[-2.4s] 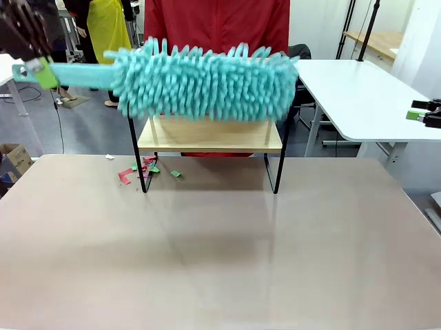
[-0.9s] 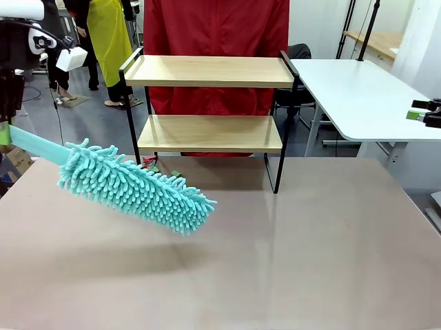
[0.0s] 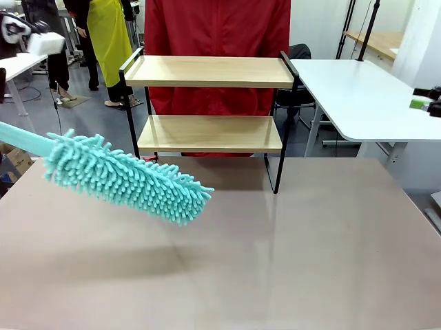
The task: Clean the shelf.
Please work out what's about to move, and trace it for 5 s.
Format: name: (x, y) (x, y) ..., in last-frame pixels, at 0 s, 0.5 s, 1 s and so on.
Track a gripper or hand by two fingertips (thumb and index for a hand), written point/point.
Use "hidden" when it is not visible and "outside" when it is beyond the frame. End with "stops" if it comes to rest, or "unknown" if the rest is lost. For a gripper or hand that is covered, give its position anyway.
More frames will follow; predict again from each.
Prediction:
turquoise microfiber duster: (103, 173) (136, 169) (170, 161) (201, 153) (215, 145) stops
robot's left gripper: outside (11, 155)/(16, 152) (67, 168)/(70, 165) (108, 175)/(110, 171) (126, 167)/(127, 163) stops
robot's right gripper: (414, 89)/(412, 99) (406, 43)/(418, 48) (375, 50)/(398, 50) (344, 70)/(363, 70) (340, 72)/(358, 73) (320, 76)/(334, 82) (292, 93)/(303, 104) (286, 111)/(297, 122) (276, 125)/(287, 137) (274, 127)/(284, 139) (272, 136)/(274, 138)

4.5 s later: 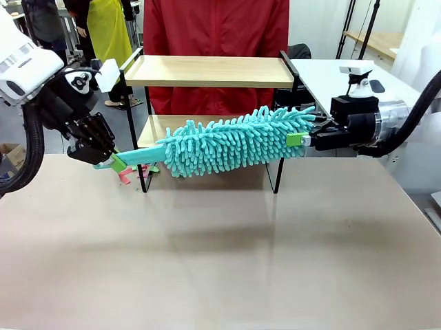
turquoise microfiber duster: (216, 144) (216, 145) (216, 146) (216, 146) (216, 146) (216, 146) (216, 144) (277, 82) (363, 4) (388, 19) (412, 33)
robot's left gripper: (123, 169)/(124, 165) (123, 169)/(124, 165) (123, 169)/(124, 165) (120, 173)/(125, 159) (111, 156)/(118, 139) (49, 108)/(65, 88) (5, 107)/(25, 87) stops
robot's right gripper: (274, 127)/(284, 139) (272, 136)/(274, 138) (272, 139)/(274, 141) (272, 138)/(274, 140) (272, 138)/(274, 141) (272, 139)/(274, 141) (272, 139)/(274, 141) (292, 85)/(294, 86) outside outside outside

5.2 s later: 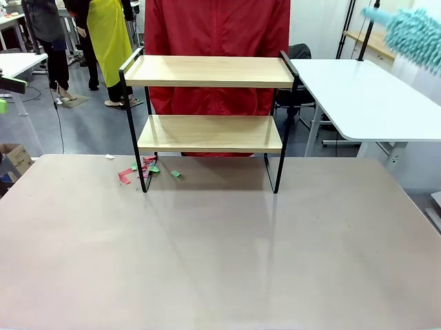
turquoise microfiber duster: (422, 39) (413, 66) (408, 82) (408, 82) (407, 82) (406, 82) (404, 82) (402, 83) (402, 81) (403, 80) (381, 100)
human hand: outside outside outside outside (344, 107)/(332, 120) (358, 84)/(346, 99) (371, 62)/(359, 78) (366, 63)/(355, 80) (366, 59)/(354, 78) (368, 58)/(356, 78) (348, 84)/(338, 98)
robot's right gripper: outside outside outside outside outside outside outside/(437, 93) outside outside outside outside

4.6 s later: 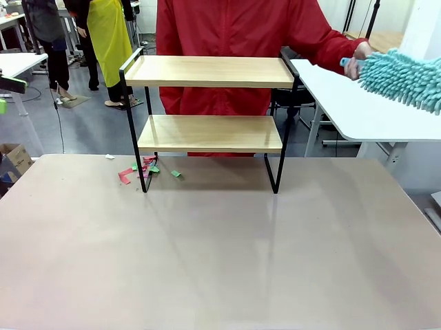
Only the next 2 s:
turquoise microfiber duster: (404, 80) (375, 106) (358, 121) hidden hidden
human hand: (369, 58)/(357, 78) (342, 90)/(334, 103) (327, 109)/(320, 118) outside outside

